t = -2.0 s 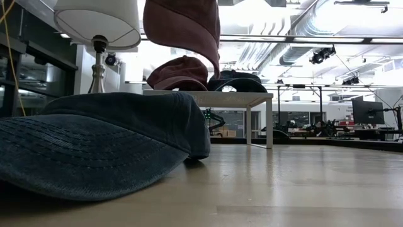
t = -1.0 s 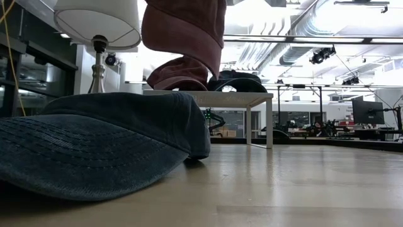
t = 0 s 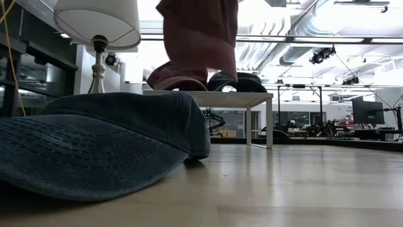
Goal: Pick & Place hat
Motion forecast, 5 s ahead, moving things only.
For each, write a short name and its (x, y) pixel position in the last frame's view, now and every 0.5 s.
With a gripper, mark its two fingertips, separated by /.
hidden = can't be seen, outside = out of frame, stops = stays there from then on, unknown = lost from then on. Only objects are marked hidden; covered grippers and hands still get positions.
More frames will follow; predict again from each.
maroon baseball cap: (199, 20) (198, 0) (190, 10) (183, 8) (178, 0) (178, 2) (178, 4) (178, 7) (178, 10) (180, 15) (183, 25)

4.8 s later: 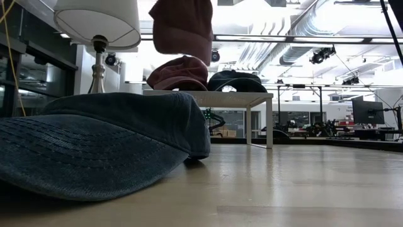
maroon baseball cap: (183, 21) (184, 30) (180, 39) (181, 43) (182, 45) (181, 52) (177, 57) (176, 59) stops
robot's right gripper: outside outside (191, 11)/(190, 12) (191, 13)/(191, 14) (192, 15)/(192, 15) (188, 25)/(188, 25) (183, 30)/(184, 30) (183, 29)/(184, 29) (187, 26)/(188, 26) (201, 2)/(203, 4) outside

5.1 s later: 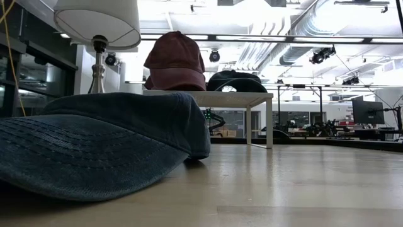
robot's left gripper: outside outside outside outside (95, 8)/outside (81, 24)/(71, 5) (74, 39)/(63, 22) (71, 45)/(59, 30) (67, 44)/(53, 27) (66, 46)/(52, 29) (65, 47)/(51, 31)
robot's right gripper: outside outside outside outside/(187, 8) (180, 5)/(185, 23) (159, 18)/(170, 39) (138, 62)/(153, 77) (135, 93)/(150, 101) (143, 102)/(155, 105) (146, 129)/(157, 126) (151, 157)/(163, 152)

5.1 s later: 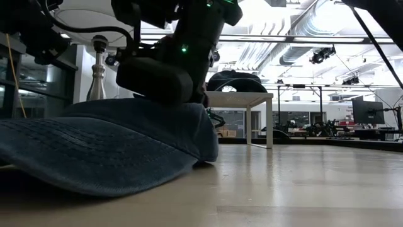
dark blue denim cap: (107, 145) (111, 146) (113, 146) (110, 141) (116, 131) (162, 98) (208, 65) (246, 35) (259, 9) (264, 5) (262, 12)
robot's left gripper: (65, 47)/(51, 31) (65, 48)/(51, 32) (65, 48)/(51, 32) (64, 49)/(50, 33) (65, 51)/(52, 35) (79, 22)/(65, 4) (105, 2)/outside (113, 17)/(109, 3) (105, 37)/(100, 24) (105, 57)/(102, 48) (103, 62)/(102, 59)
robot's right gripper: (152, 157)/(164, 152) (165, 161)/(172, 157) (164, 160)/(167, 159) (148, 135)/(152, 137) (155, 52)/(158, 57) (194, 9)/(195, 14) outside outside outside outside outside

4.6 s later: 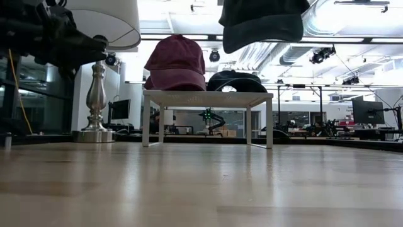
dark blue denim cap: (264, 5) (262, 13) (256, 15) (244, 26) (243, 24) (243, 26) (245, 24) (247, 22) (241, 37) (240, 29) (239, 33)
robot's left gripper: (105, 57)/(103, 49) (103, 62)/(102, 59) (100, 61)/(100, 61) (98, 60)/(98, 59) stops
robot's right gripper: outside outside outside outside outside outside outside outside (238, 3)/(237, 5) outside (239, 1)/(237, 3)

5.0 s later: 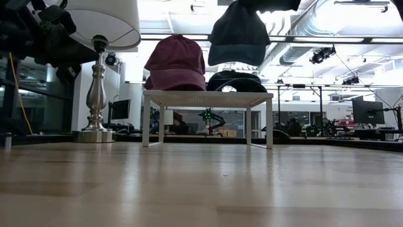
dark blue denim cap: (239, 33) (240, 35) (239, 41) (240, 43) (241, 50) (240, 59) (239, 65) stops
robot's right gripper: (239, 1)/(237, 3) (239, 3)/(237, 5) (237, 9)/(235, 11) (238, 10)/(236, 13) (237, 19)/(235, 21) (234, 32)/(232, 35) (233, 43)/(232, 45) (230, 42)/(229, 44) (229, 40)/(228, 43) (229, 37)/(228, 43) (237, 27)/(236, 31)

